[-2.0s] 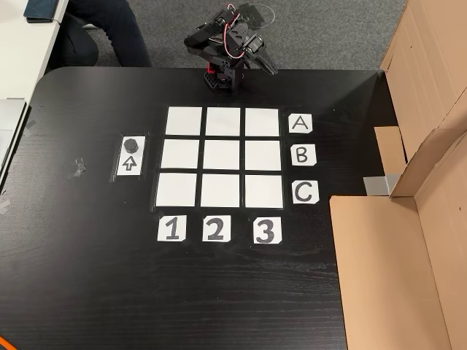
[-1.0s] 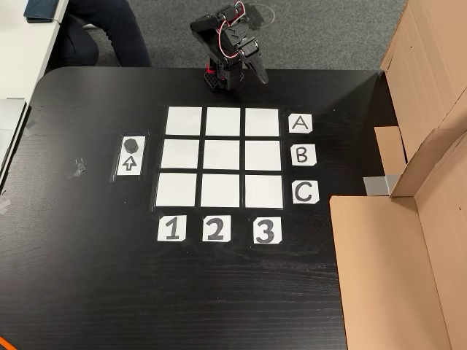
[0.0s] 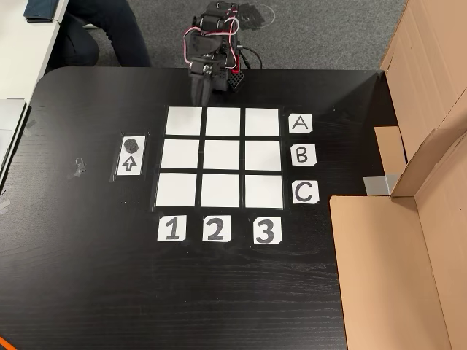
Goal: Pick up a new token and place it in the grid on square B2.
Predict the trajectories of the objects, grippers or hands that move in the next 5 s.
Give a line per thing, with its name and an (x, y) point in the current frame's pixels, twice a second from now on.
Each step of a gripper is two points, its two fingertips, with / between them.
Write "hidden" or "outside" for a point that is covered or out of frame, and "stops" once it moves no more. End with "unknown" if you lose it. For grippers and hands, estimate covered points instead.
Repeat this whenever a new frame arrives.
gripper: (204, 107)/(198, 109) (178, 121)/(167, 122) (151, 130)/(139, 131) (141, 136)/(127, 137) (140, 141)/(120, 143) (141, 142)/(119, 145) (138, 143)/(117, 146) (137, 145)/(116, 147) (137, 145)/(118, 148) (137, 145)/(121, 147) (137, 145)/(123, 147)

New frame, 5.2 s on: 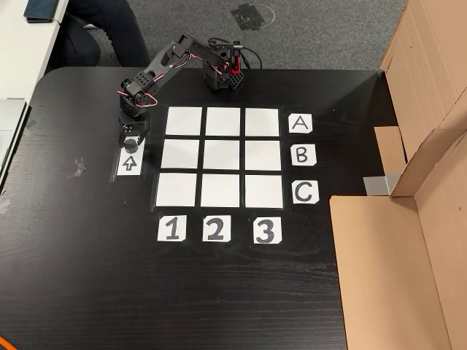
black octagonal token: (131, 146) (131, 145) (130, 141) (134, 130) (163, 117) (209, 114) (222, 127) (222, 139) (221, 146) (220, 150) (220, 151)
gripper: (137, 145)/(124, 147) (137, 145)/(125, 147) (136, 142)/(123, 144) (138, 131)/(125, 131) (166, 121)/(155, 121) (217, 113)/(211, 115) (224, 128)/(219, 133) (224, 140)/(219, 146) (224, 144)/(219, 152) (222, 148)/(217, 156) (222, 148)/(217, 156)

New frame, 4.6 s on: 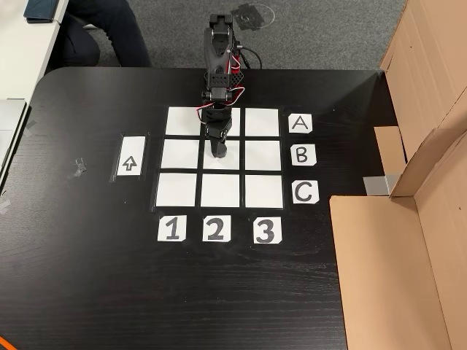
gripper: (222, 148)/(217, 156) (222, 148)/(217, 156) (222, 148)/(215, 160) (224, 147)/(215, 162) (228, 143)/(220, 158) (232, 132)/(224, 143) (248, 100)/(244, 102) (264, 71)/(264, 69) (267, 57)/(268, 55) (267, 58)/(268, 58) (266, 64)/(266, 64)

